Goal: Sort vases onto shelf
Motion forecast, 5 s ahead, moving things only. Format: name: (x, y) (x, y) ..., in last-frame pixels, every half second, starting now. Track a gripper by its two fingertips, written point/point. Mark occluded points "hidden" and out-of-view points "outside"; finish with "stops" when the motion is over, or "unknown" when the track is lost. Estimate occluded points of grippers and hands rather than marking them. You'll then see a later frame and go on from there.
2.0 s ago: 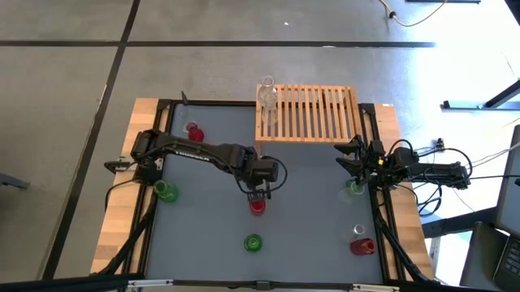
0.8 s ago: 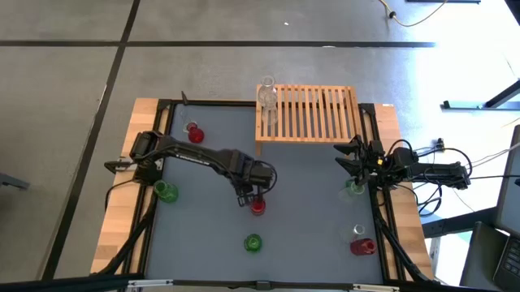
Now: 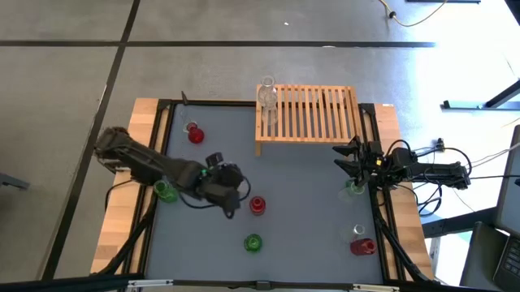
clear glass vase: (244, 184) (244, 184) (244, 184) (244, 184) (244, 184) (244, 184) (245, 183) (252, 173) (266, 142) (269, 128) (270, 122)
robot's left gripper: (236, 173)/(240, 182) (237, 180)/(240, 188) (232, 179)/(238, 193) (236, 180)/(240, 194) (244, 177)/(246, 191) (248, 174)/(250, 185) (249, 176)/(249, 182) (258, 168)/(260, 175) (273, 135)/(275, 143) (273, 115)/(276, 122) (273, 114)/(276, 120)
robot's right gripper: (335, 160)/(333, 149) (335, 160)/(333, 148) (334, 160)/(332, 149) (337, 153)/(337, 141) (341, 149)/(342, 137) (340, 151)/(340, 139) (340, 149)/(341, 137) (341, 147)/(342, 136) (342, 146)/(343, 134) stops

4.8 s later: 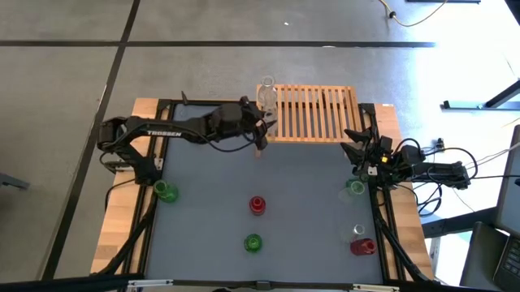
robot's left gripper: (273, 114)/(276, 120) (273, 115)/(276, 122) (274, 115)/(277, 123) (273, 114)/(278, 123) (272, 111)/(278, 121) (267, 104)/(273, 117) (250, 132)/(254, 147) (236, 166)/(238, 179) (235, 172)/(237, 184) (236, 181)/(238, 193) (237, 181)/(239, 192)
robot's right gripper: (342, 142)/(344, 131) (342, 142)/(345, 131) (342, 142)/(345, 131) (342, 142)/(345, 131) (342, 142)/(345, 131) (342, 142)/(345, 130) (344, 135)/(348, 125) (335, 150)/(337, 138) (294, 167)/(294, 154) (264, 202)/(263, 188) (258, 209)/(257, 195)

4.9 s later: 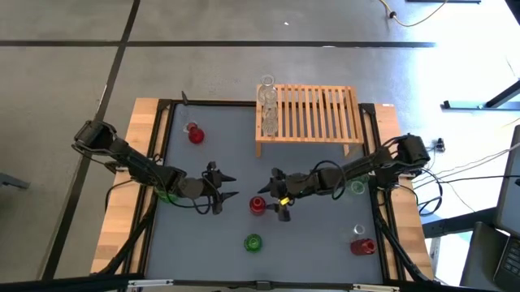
red bottle vase: (258, 205) (257, 205) (258, 203) (271, 185) (294, 138) (295, 102) (290, 96) (287, 95) stops
robot's right gripper: (259, 208)/(258, 194) (253, 210)/(251, 198) (252, 206)/(252, 201) (267, 190)/(266, 184) (298, 131)/(299, 125) (296, 88)/(299, 84) (288, 84)/(291, 81) (283, 85)/(286, 82) (282, 86)/(287, 81) (285, 82)/(292, 75) (305, 109)/(309, 98)

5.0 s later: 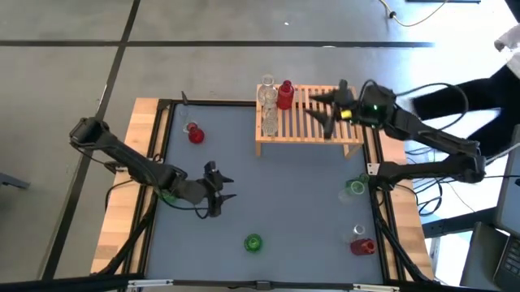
round red vase: (195, 134) (195, 134) (195, 134) (195, 134) hidden (195, 134) hidden hidden hidden (222, 174) hidden
robot's left gripper: (235, 183)/(236, 195) (230, 168)/(233, 181) (227, 166)/(231, 179) (198, 144)/(206, 153) (191, 130)/(199, 138) (192, 127)/(199, 136) (194, 133)/(201, 141) (196, 136)/(199, 141) (199, 142)/(200, 144) (221, 167)/(221, 169) (241, 196)/(241, 198)
robot's right gripper: (305, 109)/(309, 98) (309, 156)/(310, 143) (304, 185)/(303, 172) (297, 188)/(297, 176) (297, 186)/(297, 173) (297, 185)/(297, 173) (297, 185)/(297, 173) stops

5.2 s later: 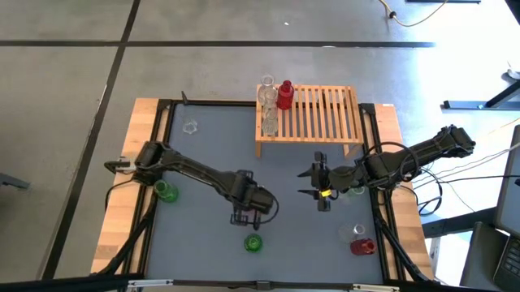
round red vase: hidden hidden hidden (250, 204) (250, 204) (250, 204) (250, 202) (254, 197) (271, 178) (301, 144) (296, 124)
robot's left gripper: (245, 198)/(245, 200) (250, 201)/(250, 209) (249, 194)/(248, 204) (228, 194)/(229, 204) (232, 196)/(233, 205) (237, 197)/(238, 207) (237, 197)/(238, 206) stops
robot's right gripper: (298, 190)/(298, 177) (299, 191)/(298, 178) (296, 191)/(296, 178) (274, 203)/(275, 184) (252, 211)/(252, 195) (245, 208)/(246, 193) (245, 203)/(245, 197) (248, 199)/(248, 194) (267, 181)/(268, 174) (298, 143)/(301, 136) (294, 113)/(296, 108)

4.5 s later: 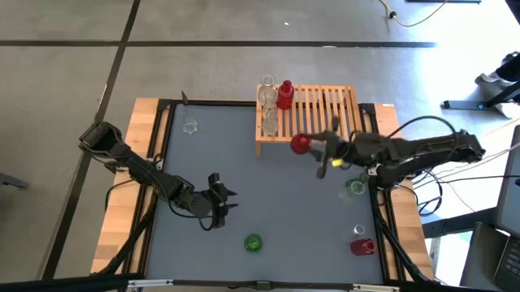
round red vase: (301, 144) (296, 124) (291, 113) (288, 114) stops
robot's left gripper: (237, 195)/(239, 204) (238, 194)/(239, 203) (237, 195)/(239, 205) (238, 194)/(239, 203) (238, 194)/(239, 203) (238, 194)/(239, 203) (238, 194)/(239, 203) (238, 195)/(240, 204) (241, 196)/(242, 206) (249, 205)/(250, 215) (266, 209)/(267, 220)
robot's right gripper: (298, 143)/(301, 136) (294, 113)/(296, 108) (289, 107)/(292, 102) (286, 109)/(288, 105) (284, 109)/(286, 104) (284, 108)/(287, 103) (284, 107)/(290, 97) (307, 111)/(312, 100) (321, 173)/(321, 159) (332, 215)/(330, 200) (333, 222)/(330, 205)

